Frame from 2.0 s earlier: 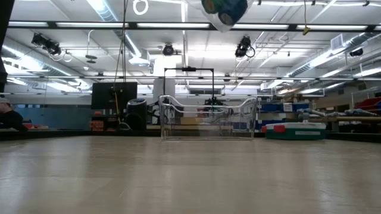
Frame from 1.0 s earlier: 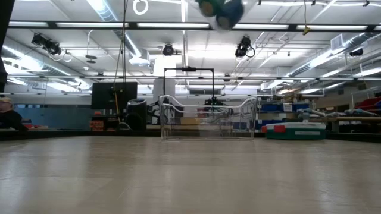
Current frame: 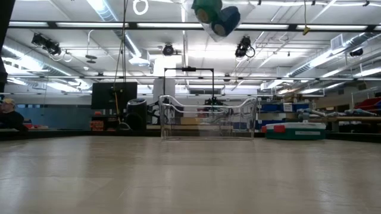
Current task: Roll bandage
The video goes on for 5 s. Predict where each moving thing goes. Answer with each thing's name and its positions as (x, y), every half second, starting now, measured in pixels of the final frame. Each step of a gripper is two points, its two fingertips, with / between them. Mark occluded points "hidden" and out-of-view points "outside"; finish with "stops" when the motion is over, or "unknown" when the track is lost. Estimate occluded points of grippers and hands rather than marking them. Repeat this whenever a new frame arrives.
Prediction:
clear zip bag with green and blue bandage rolls: (217, 8) (210, 14) (209, 12) (208, 10) (208, 8) (220, 1) (226, 12) (232, 22) (231, 21) (220, 2) (237, 4)

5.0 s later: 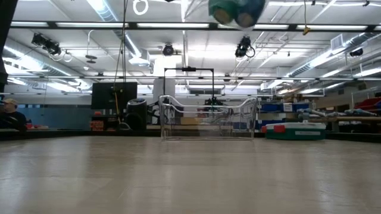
clear zip bag with green and blue bandage rolls: (237, 4) (274, 15) (259, 48) (276, 88) (211, 113) (196, 130) stops
right gripper: outside outside (244, 19)/(247, 20) (260, 56)/(263, 56) (225, 58)/(240, 71) (202, 31)/(214, 58) (191, 41)/(200, 59) (180, 52)/(186, 60) (170, 65)/(174, 65) (166, 90)/(168, 91) (165, 106)/(168, 107)

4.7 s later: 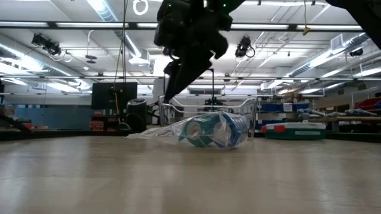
clear zip bag with green and blue bandage rolls: (196, 130) (197, 130) (198, 130) (198, 130) (198, 129) (200, 126) (204, 113) (204, 53) (216, 50) (215, 39) (209, 33)
clear plastic bin: (208, 119) (208, 119) (208, 119) (208, 119) (205, 119) (192, 119) stops
right gripper: (164, 100)/(166, 102) (165, 110)/(169, 111) (166, 120)/(172, 120) (164, 120)/(174, 120) (166, 126)/(174, 125) (180, 127)/(183, 127) (193, 95)/(195, 95) (213, 23)/(215, 24) (222, 17)/(225, 19) (220, 9)/(223, 11) outside

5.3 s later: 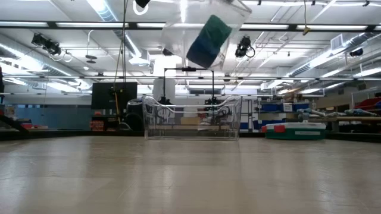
clear zip bag with green and blue bandage rolls: (205, 30) (206, 27) (206, 24) (205, 23) (199, 23) (198, 22) (198, 21) (198, 37) (198, 72) (199, 110) (197, 119)
left gripper: outside outside outside outside outside outside outside (195, 14)/(197, 12) (197, 39)/(199, 38) (198, 82)/(200, 81) (184, 104)/(188, 103)
right gripper: outside outside outside outside outside (234, 12)/(237, 13) (237, 9)/(241, 15) (233, 9)/(235, 19) (230, 9)/(230, 20) (230, 6)/(230, 18) (229, 4)/(229, 16)

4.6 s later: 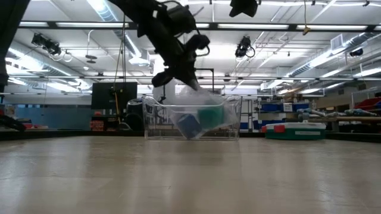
clear zip bag with green and blue bandage rolls: (200, 114) (196, 121) (193, 120) (195, 120) stops
left gripper: (196, 91)/(198, 90) (181, 107)/(185, 106) (174, 109)/(188, 108) (183, 79)/(192, 78) (188, 61)/(195, 61) outside outside outside outside outside outside
right gripper: (230, 5)/(230, 16) (229, 4)/(229, 16) (224, 2)/(224, 13) (224, 4)/(224, 15) (224, 5)/(224, 15) outside outside (266, 11)/(267, 13) (266, 11)/(267, 13) (264, 12)/(264, 14) (270, 2)/(271, 4)

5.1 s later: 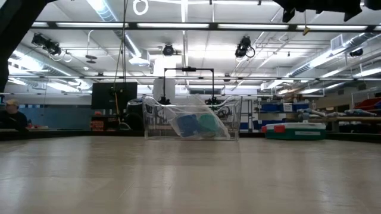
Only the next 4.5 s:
left gripper: outside outside outside outside outside outside (145, 24)/(146, 26) (138, 51)/(138, 54) (133, 68)/(133, 70) (132, 65)/(132, 68)
right gripper: (272, 0)/(273, 1) (276, 0)/(277, 1) (273, 5)/(274, 7) (276, 19)/(276, 23) (276, 23)/(276, 26) (277, 27)/(277, 30) (277, 32)/(277, 35) (278, 39)/(278, 42) (284, 49)/(284, 52) (288, 49)/(288, 52)

